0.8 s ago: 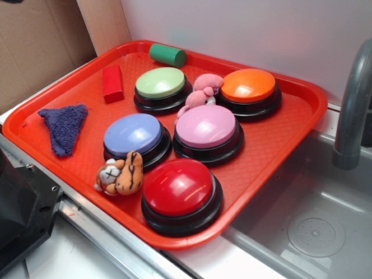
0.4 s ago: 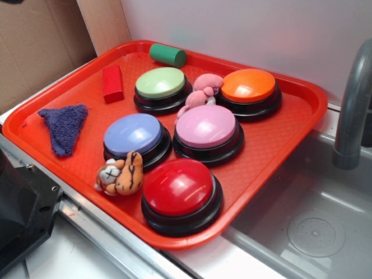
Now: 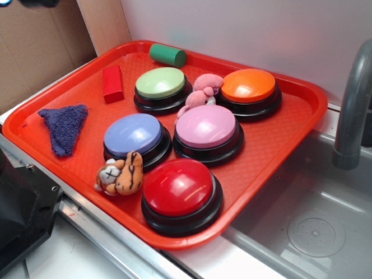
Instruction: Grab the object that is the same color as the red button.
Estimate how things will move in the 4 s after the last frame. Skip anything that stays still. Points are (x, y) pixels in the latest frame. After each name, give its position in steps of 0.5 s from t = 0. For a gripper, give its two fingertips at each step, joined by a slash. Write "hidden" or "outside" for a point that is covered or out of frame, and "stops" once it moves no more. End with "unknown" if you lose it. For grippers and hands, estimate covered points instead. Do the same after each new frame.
red rectangular block: (113, 84) (113, 84) (113, 84) (113, 84) (113, 84) (101, 76) (81, 62) (61, 47) (49, 39)
robot's right gripper: (7, 9)/(46, 9) (38, 28)/(83, 15) (69, 53)/(107, 36) (85, 71)/(120, 53) (101, 92)/(134, 75) (108, 92)/(141, 77) (108, 90)/(132, 80) (78, 62)/(104, 53) (43, 35)/(69, 29)

